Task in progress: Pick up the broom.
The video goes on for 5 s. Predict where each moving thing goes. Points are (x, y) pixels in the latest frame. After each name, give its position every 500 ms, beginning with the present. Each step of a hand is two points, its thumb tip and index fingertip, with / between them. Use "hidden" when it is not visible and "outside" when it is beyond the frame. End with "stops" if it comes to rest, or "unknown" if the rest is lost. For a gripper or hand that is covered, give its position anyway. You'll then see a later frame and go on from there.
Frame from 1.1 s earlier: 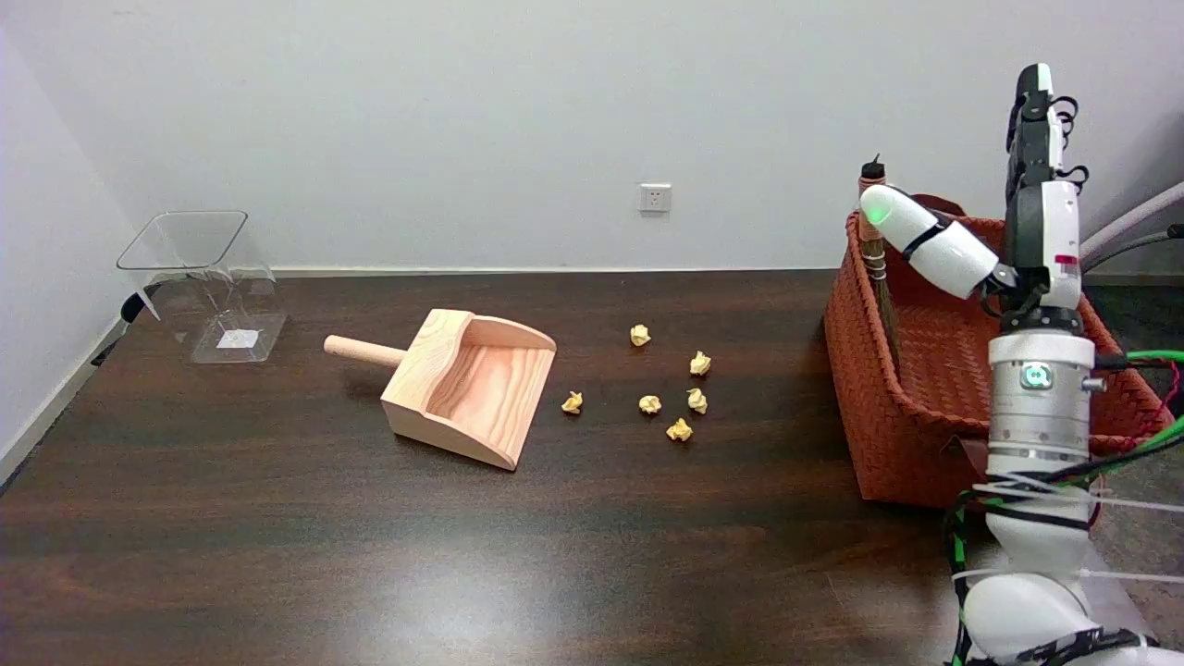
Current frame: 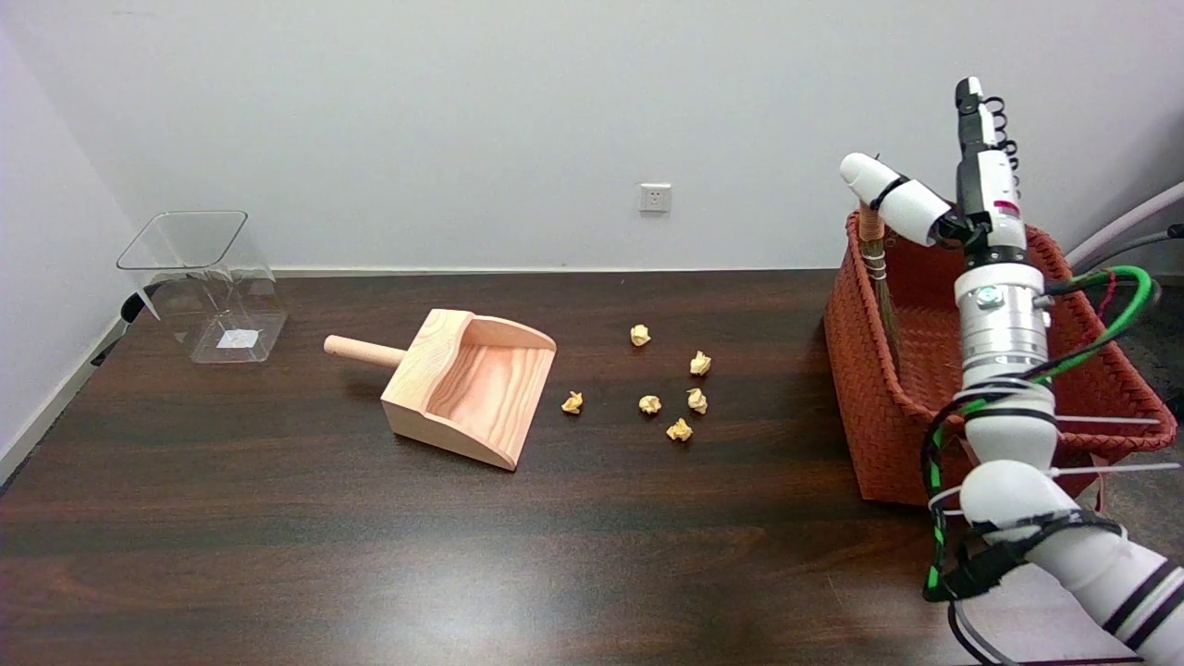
small brown broom: (886, 287) (886, 287) (886, 287) (886, 287) (886, 287) (894, 287) (902, 287) (913, 268) (925, 226) (933, 174) (907, 137)
white robot hand: (849, 163)/(968, 81) (827, 165)/(932, 98) (818, 183)/(912, 131) (810, 196)/(899, 150) (818, 202)/(897, 159) (834, 189)/(907, 169) (850, 177)/(916, 179) (869, 153)/(931, 166) (891, 97)/(956, 114) (894, 28)/(971, 49) (851, 0)/(932, 11)

